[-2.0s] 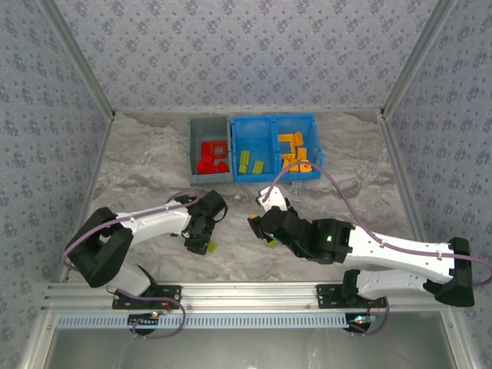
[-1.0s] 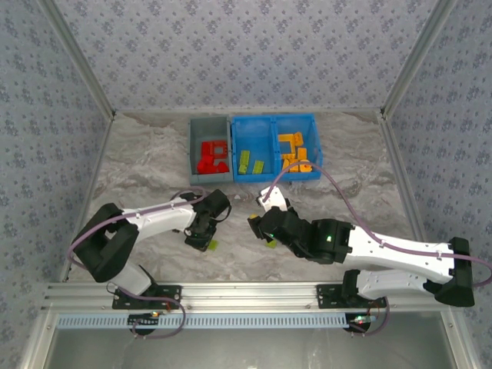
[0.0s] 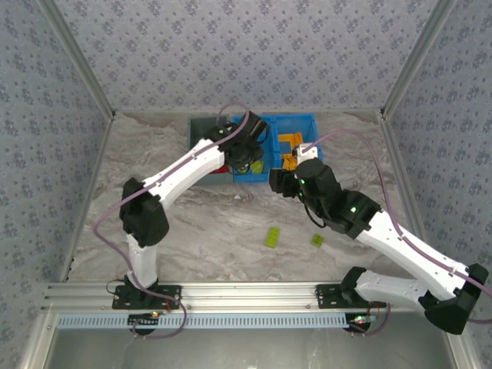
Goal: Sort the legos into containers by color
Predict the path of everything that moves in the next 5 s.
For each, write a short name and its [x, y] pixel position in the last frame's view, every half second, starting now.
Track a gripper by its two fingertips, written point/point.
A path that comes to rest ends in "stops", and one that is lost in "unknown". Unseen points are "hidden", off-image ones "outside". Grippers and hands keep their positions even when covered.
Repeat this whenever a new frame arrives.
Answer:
green lego brick: [255, 164] [259, 154] [264, 150] [263, 150] hidden [263, 150] [263, 150] hidden hidden hidden [263, 150]
small square green lego brick: [317, 240] [317, 240] [317, 240] [317, 240] [317, 240] hidden hidden hidden hidden hidden [255, 156]
robot's left gripper: [246, 161]/[253, 156] [249, 147]/[257, 143] [249, 149]/[261, 143] [248, 132]/[269, 126] [259, 212]/[277, 223] [240, 234]/[261, 244] [214, 205]/[239, 208] [204, 177]/[229, 172] [210, 173]/[234, 168] [208, 183]/[230, 180] [212, 222]/[232, 223]
robot's right gripper: [274, 171]/[294, 169] [269, 168]/[289, 167] [274, 185]/[294, 185] [310, 199]/[332, 210] [311, 232]/[330, 243] [311, 236]/[323, 243] [289, 200]/[297, 202] [255, 148]/[263, 149] [247, 150]/[260, 151] [247, 139]/[263, 140] [266, 220]/[288, 223]

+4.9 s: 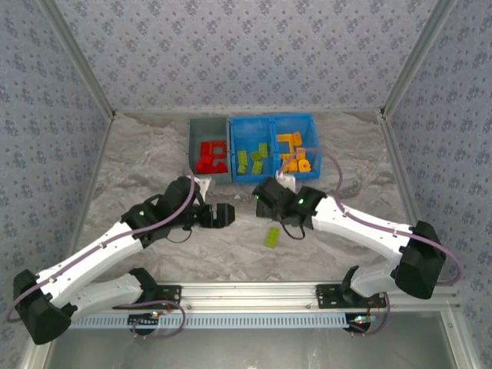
long green lego brick: [272, 237] [272, 237] [272, 237] hidden hidden hidden [251, 146] stops
robot's left gripper: [212, 212]/[233, 212] [210, 230]/[230, 229] [210, 230]/[230, 229] [209, 210]/[229, 209] [211, 173]/[231, 166] [215, 166]/[235, 160] [216, 165]/[236, 159] [207, 173]/[227, 167] [180, 207]/[204, 198] [136, 187]/[163, 172] [130, 188]/[157, 181]
robot's right gripper: [264, 205]/[286, 208] [263, 230]/[282, 235] [265, 235]/[278, 239] [257, 202]/[265, 203] [246, 151]/[253, 151] [245, 141]/[252, 141] [244, 143]/[256, 142] [257, 133]/[272, 133] [301, 191]/[329, 192] [344, 169]/[373, 182] [341, 184]/[368, 191]

